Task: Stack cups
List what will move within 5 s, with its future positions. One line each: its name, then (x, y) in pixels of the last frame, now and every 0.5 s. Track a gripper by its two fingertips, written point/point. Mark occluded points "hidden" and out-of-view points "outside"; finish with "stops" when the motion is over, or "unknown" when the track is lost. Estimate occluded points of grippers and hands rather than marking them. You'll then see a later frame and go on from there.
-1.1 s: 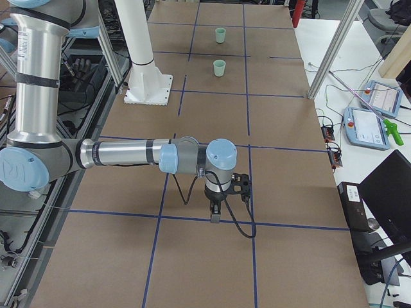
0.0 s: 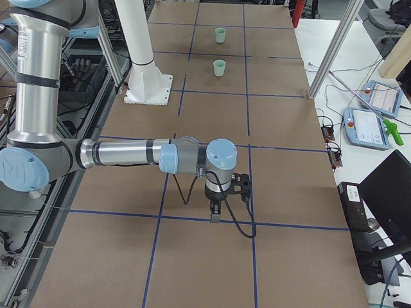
light green cup: (220, 35) (220, 35) (220, 35) (221, 36) (221, 36) (224, 34) (226, 41) (226, 50) (224, 54) (222, 58) (221, 61)
right gripper: outside (225, 14)/(225, 12) (224, 19)/(224, 18) (223, 25)/(223, 23) (221, 31)/(221, 29) (224, 31)/(224, 29) (225, 37)/(225, 35) (224, 46)/(224, 44) (222, 50)/(222, 48) (222, 49)/(222, 46) (224, 45)/(225, 42)

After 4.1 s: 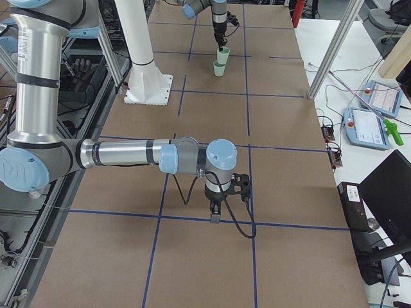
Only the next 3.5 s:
light green cup: (223, 55) (222, 59) (221, 62) (220, 65) stops
right gripper: (221, 51)/(221, 49) (223, 48)/(223, 45) (225, 44)/(225, 41) (227, 41)/(227, 37) (226, 17)/(227, 14) outside outside outside

